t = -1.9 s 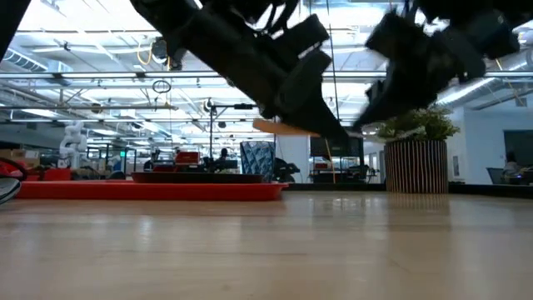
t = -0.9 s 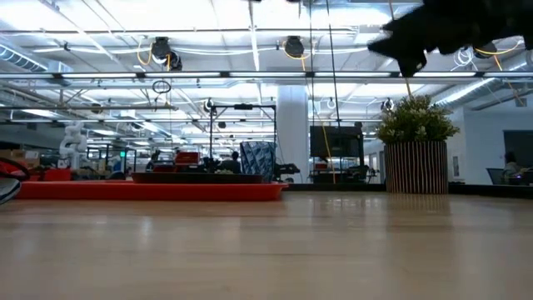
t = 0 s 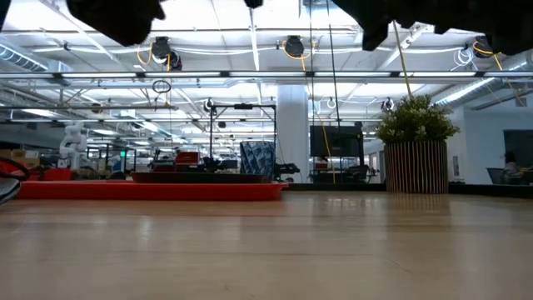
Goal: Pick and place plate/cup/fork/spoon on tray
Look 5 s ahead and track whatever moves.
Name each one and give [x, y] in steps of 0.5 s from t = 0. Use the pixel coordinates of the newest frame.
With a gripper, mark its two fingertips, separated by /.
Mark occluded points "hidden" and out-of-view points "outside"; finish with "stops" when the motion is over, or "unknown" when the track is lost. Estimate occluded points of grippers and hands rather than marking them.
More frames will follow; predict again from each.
fork with orange handle: hidden hidden hidden hidden hidden [316, 7] [335, 95] [438, 183] [467, 199] [472, 200] [476, 202]
robot's left gripper: outside outside outside outside outside outside outside outside [371, 27]/[371, 26] [350, 59]/[352, 55] [349, 59]/[352, 54]
robot's right gripper: outside outside outside outside outside outside outside [362, 44]/[361, 46] [439, 160]/[431, 162] [511, 197]/[491, 198] [507, 193]/[485, 197]

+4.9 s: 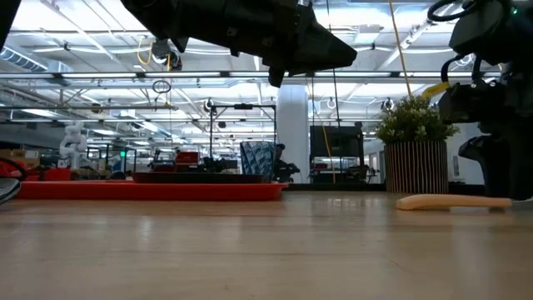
fork with orange handle: [476, 202] [472, 201] [470, 201] [464, 172] [439, 134] [388, 88] [336, 43] [337, 44] [338, 47] [338, 49] [307, 69]
robot's left gripper: [350, 58]/[352, 54] [350, 57]/[353, 53] [351, 54]/[354, 49] [354, 42]/[357, 37] [359, 29]/[367, 17] outside [311, 5]/[302, 35] [319, 26]/[306, 57] [316, 46]/[309, 61] [318, 50]/[314, 59] [305, 65]/[304, 72]
robot's right gripper: [517, 203]/[495, 206] [524, 178]/[494, 184] outside/[510, 214] [515, 199]/[511, 199] [480, 145]/[479, 145] [427, 48]/[426, 49] [350, 43]/[349, 45] [336, 47]/[336, 49] [335, 46]/[335, 47] [331, 48]/[331, 53] [326, 5]/[318, 36]

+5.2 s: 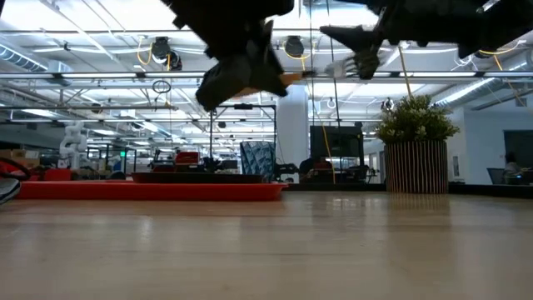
fork with orange handle: [291, 78] [239, 88] [162, 90] [112, 120] [108, 158] [107, 176] [106, 182] hidden hidden hidden hidden
robot's left gripper: [287, 85]/[285, 91] [243, 99]/[245, 101] [153, 91]/[158, 92] [108, 127]/[113, 128] [115, 172]/[121, 171] [110, 184]/[116, 183] [113, 188]/[119, 188] [115, 187]/[122, 186] [113, 186]/[125, 185] [103, 178]/[112, 179] [111, 186]/[113, 186]
robot's right gripper: outside/[321, 29] [337, 41]/[335, 56] [341, 44]/[338, 55] [347, 11]/[344, 21] [347, 7]/[344, 17] [348, 13]/[344, 21] stops

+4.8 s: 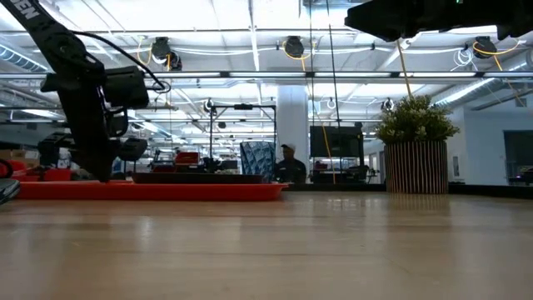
robot's left gripper: [105, 182]/[108, 182] [114, 192]/[116, 193] [119, 191]/[121, 191] [124, 188]/[126, 188] [125, 192]/[127, 192] [131, 190]/[134, 190] [129, 159]/[131, 159] [132, 128]/[134, 127] [57, 128]/[61, 126] outside outside
robot's right gripper: [348, 13]/[344, 21] [348, 12]/[344, 20] [348, 12]/[344, 20] [348, 12]/[344, 20] [348, 12]/[344, 20] [348, 12]/[344, 20] [348, 12]/[344, 20] [348, 13]/[344, 24] [349, 27]/[346, 41] [350, 16]/[345, 34] [350, 11]/[345, 27]

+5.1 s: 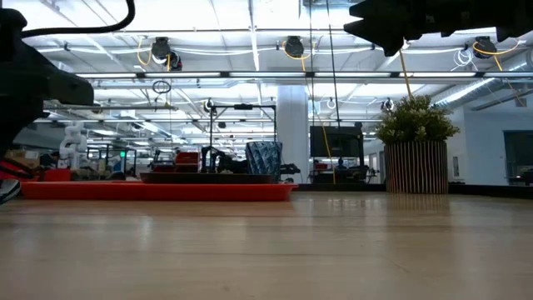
spoon with light blue handle: [5, 192] [5, 192] [5, 192] [11, 196] [16, 184] [36, 162] [65, 140] [92, 130] [103, 131] [115, 136] [117, 165]
robot's left gripper: outside outside outside outside outside [26, 170]/[28, 170] [80, 132]/[82, 132] [109, 128]/[111, 129] [115, 129]/[116, 130] [126, 133]/[126, 133] [126, 163]/[127, 163]
robot's right gripper: [350, 12]/[345, 27] [350, 14]/[345, 28] [351, 11]/[345, 27] [351, 11]/[345, 27] [351, 11]/[345, 27] [351, 12]/[345, 27] [352, 21]/[346, 35] [353, 28]/[347, 41] [353, 27]/[347, 39] [352, 26]/[346, 33] [352, 27]/[346, 32]

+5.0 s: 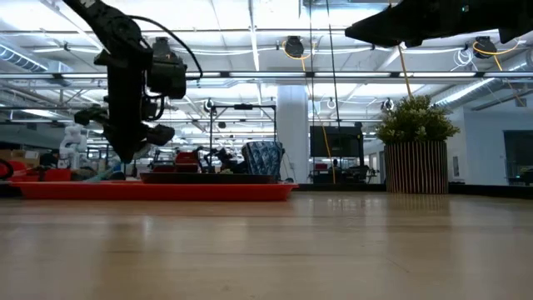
spoon with light blue handle: [117, 165] [120, 174] [114, 178] [105, 182] stops
robot's left gripper: [126, 163]/[127, 163] [122, 176]/[124, 176] [116, 180]/[118, 180] [101, 189]/[103, 190] [109, 190]/[111, 190] [107, 189]/[113, 190] [105, 180]/[118, 182] [128, 142]/[139, 142] [163, 94]/[171, 90] [103, 145]/[116, 144] [97, 180]/[110, 182]
robot's right gripper: [352, 27]/[346, 32] [353, 31]/[346, 35] [353, 31]/[346, 36] [353, 31]/[346, 36] [353, 31]/[346, 36] [353, 31]/[346, 35] [353, 33]/[347, 38] [354, 26]/[348, 36] [368, 39]/[361, 51] [375, 40]/[367, 52] [375, 41]/[367, 52]

